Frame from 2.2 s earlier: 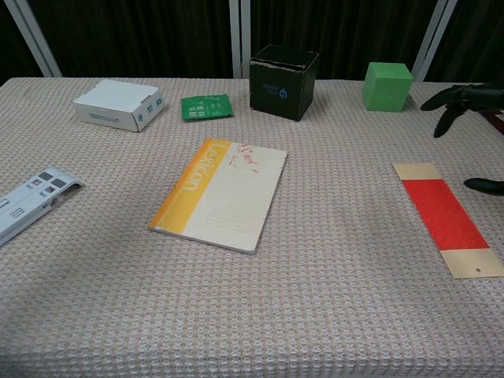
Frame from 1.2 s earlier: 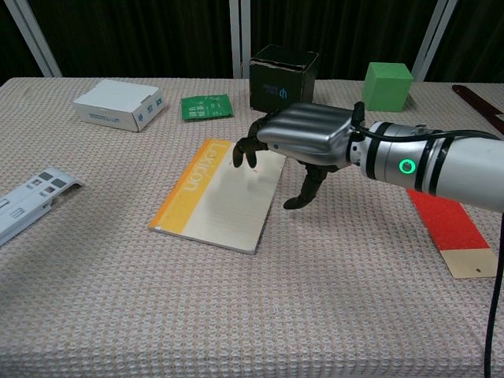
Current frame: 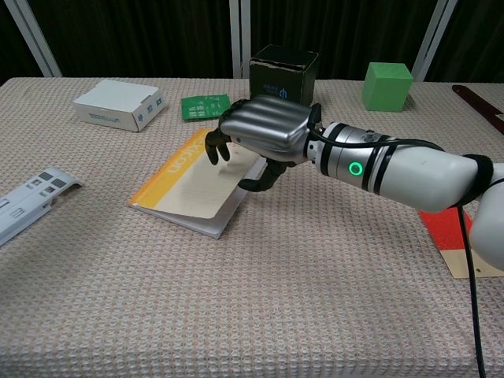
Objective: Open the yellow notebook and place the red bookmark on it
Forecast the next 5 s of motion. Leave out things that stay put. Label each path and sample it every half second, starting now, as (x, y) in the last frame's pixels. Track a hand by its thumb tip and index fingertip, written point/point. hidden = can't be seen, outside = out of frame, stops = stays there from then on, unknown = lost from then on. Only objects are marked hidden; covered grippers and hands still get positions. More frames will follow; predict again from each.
yellow notebook: (204, 180) (205, 180) (243, 189) (306, 209) (306, 216) (261, 212) (237, 212) (235, 211) (236, 214) (240, 219) (239, 217)
right robot hand: (239, 184)/(214, 164) (224, 160)/(213, 151) (255, 152)/(249, 146) (308, 155)/(303, 155) (271, 154)/(261, 153) (199, 165)/(152, 154) (199, 172)/(110, 140) (243, 165)/(170, 128) (247, 170)/(190, 160) (259, 191)/(201, 181) (294, 198)/(235, 185)

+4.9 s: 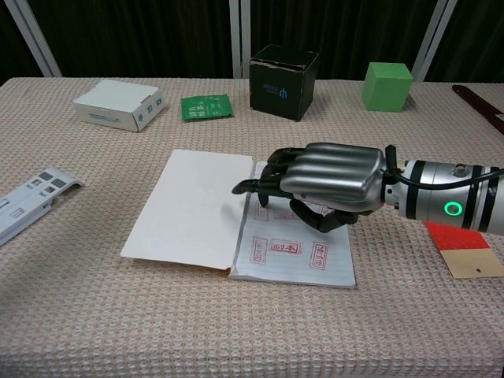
red bookmark with tan ends: (446, 220) (446, 220) (446, 220) (446, 220) (436, 213) (404, 201) (403, 203) (403, 204) (418, 200) (412, 175) (315, 203)
right robot hand: (291, 202)/(232, 191) (306, 181)/(246, 158) (431, 208)/(366, 178) (487, 222)/(412, 189) (460, 227)/(387, 192) (427, 219)/(358, 183) (435, 219)/(369, 188) (429, 217)/(374, 198) (445, 212)/(390, 196) (437, 190)/(383, 171) (341, 213)/(288, 196)

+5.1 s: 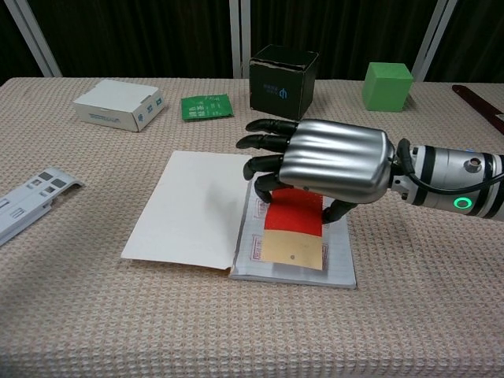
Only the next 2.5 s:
red bookmark with tan ends: (296, 209) (277, 205) (274, 218) (268, 217) stops
right robot hand: (321, 218)/(269, 202) (303, 222)/(248, 206) (298, 223)/(237, 202) (292, 222)/(206, 189) (289, 220)/(203, 184) (290, 220)/(203, 183)

